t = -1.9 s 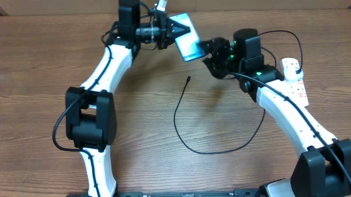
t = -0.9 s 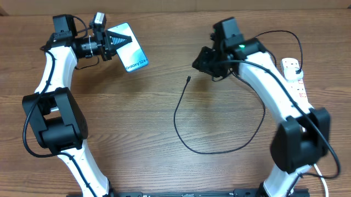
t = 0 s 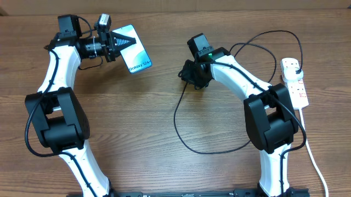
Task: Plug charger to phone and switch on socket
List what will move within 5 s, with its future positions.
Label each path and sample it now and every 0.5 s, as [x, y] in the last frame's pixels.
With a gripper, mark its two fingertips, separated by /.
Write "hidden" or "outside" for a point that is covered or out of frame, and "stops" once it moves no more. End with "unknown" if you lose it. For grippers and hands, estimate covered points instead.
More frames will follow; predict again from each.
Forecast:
Galaxy smartphone with blue screen: [133, 49] [133, 50] [133, 50] [133, 50] [133, 50] [152, 53] stops
black charger cable plug: [188, 79] [188, 80] [185, 80] [183, 79] [179, 76] [167, 82] [161, 81] stops
robot's left gripper: [135, 41]/[135, 41] [135, 41]/[135, 41] [135, 41]/[135, 41] [135, 42]/[135, 42] [137, 42]/[137, 42] [155, 45]/[155, 45] [157, 44]/[157, 44] [158, 45]/[158, 44] stops
robot's right gripper: [186, 78]/[192, 81] [186, 81]/[192, 83] [187, 83]/[189, 83] [186, 89]/[186, 89] [182, 84]/[182, 84] [171, 89]/[171, 89] [165, 89]/[165, 89] stops

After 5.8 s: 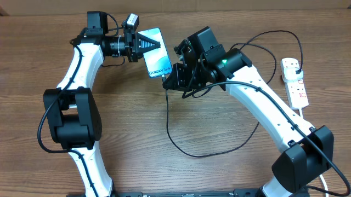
Galaxy smartphone with blue screen: [155, 53] [155, 51] [155, 50] [155, 50] [156, 49] [156, 49] [155, 49] [156, 49] [162, 53] [165, 64] [170, 82]
black charger cable plug: [164, 79] [164, 78] [164, 77] [163, 76] [163, 75] [163, 74] [163, 74] [164, 74] [169, 78] [170, 90] [171, 109]
robot's left gripper: [160, 45]/[160, 45] [160, 45]/[160, 45] [160, 42]/[160, 42] [160, 42]/[160, 42] [160, 42]/[160, 42] [160, 42]/[160, 42] [159, 42]/[159, 42] [159, 41]/[159, 41] [167, 44]/[167, 44] [169, 57]/[169, 57] [176, 78]/[176, 78]
robot's right gripper: [168, 86]/[168, 86] [168, 86]/[168, 86] [166, 84]/[166, 84] [169, 80]/[169, 80] [169, 80]/[169, 80] [168, 79]/[168, 79] [167, 78]/[167, 78] [167, 78]/[167, 78] [175, 78]/[179, 79] [206, 74]/[215, 78] [214, 77]/[227, 82]

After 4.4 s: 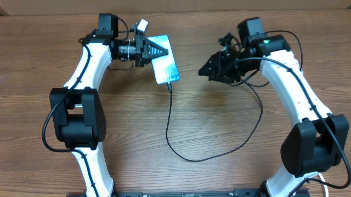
Galaxy smartphone with blue screen: [163, 59] [170, 82] [168, 86] [166, 90] [165, 92] [165, 95] stops
black charger cable plug: [169, 86] [171, 108] [169, 111] [167, 113] [166, 116] [167, 118] stops
robot's left gripper: [168, 52]/[168, 52] [175, 76]/[175, 76] [174, 80]/[174, 80] [171, 86]/[171, 86] [169, 88]/[169, 88] [168, 91]/[169, 91] [166, 93]/[169, 91] [164, 95]/[171, 90] [155, 96]/[164, 91] [150, 93]/[160, 89] [120, 61]/[142, 52]
robot's right gripper: [202, 75]/[210, 78] [213, 77]/[226, 82] [211, 78]/[225, 82] [207, 80]/[221, 84] [207, 81]/[221, 84] [206, 81]/[221, 84] [206, 81]/[222, 84] [206, 81]/[222, 84] [206, 81]/[222, 84] [206, 81]/[222, 85] [214, 81]/[228, 84]

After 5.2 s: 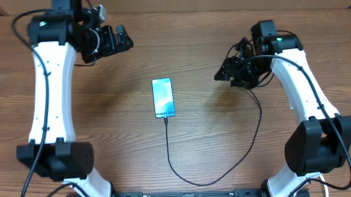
robot's right gripper: [220, 80]/[234, 84] [247, 76]/[262, 82] [257, 82]/[272, 89] [274, 80]/[289, 89] [303, 67]/[309, 73] [339, 60]/[339, 60] [326, 67]/[326, 67] [315, 74]/[315, 74] [310, 78]/[310, 78] [305, 79]/[305, 79] [303, 78]/[303, 78]

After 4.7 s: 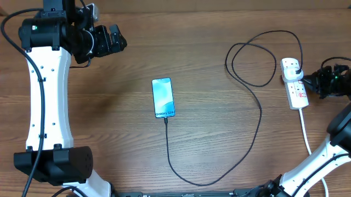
robot's right gripper: [303, 78]/[303, 78] [302, 79]/[302, 79] [301, 82]/[301, 82] [297, 82]/[297, 82] [314, 85]/[314, 86] [326, 63]/[326, 63] [288, 73]/[288, 73] [268, 109]/[269, 109] [270, 120]/[271, 120] [261, 112]/[281, 115] [256, 111]/[286, 115]

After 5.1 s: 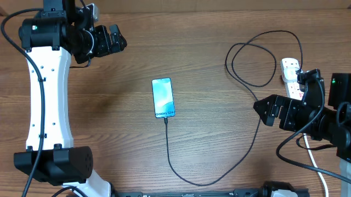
robot's left gripper: [99, 53]/[126, 43] [99, 53]/[125, 43] [99, 53]/[125, 44] [99, 53]/[125, 44] [99, 53]/[125, 44] [99, 53]/[125, 44] [99, 53]/[125, 44] [93, 53]/[121, 44] [86, 64]/[117, 62] [95, 92]/[125, 95] [99, 107]/[129, 112]
robot's right gripper: [257, 111]/[287, 115] [268, 88]/[303, 84] [260, 91]/[297, 82] [252, 106]/[285, 98] [245, 112]/[276, 105] [239, 116]/[268, 107] stops

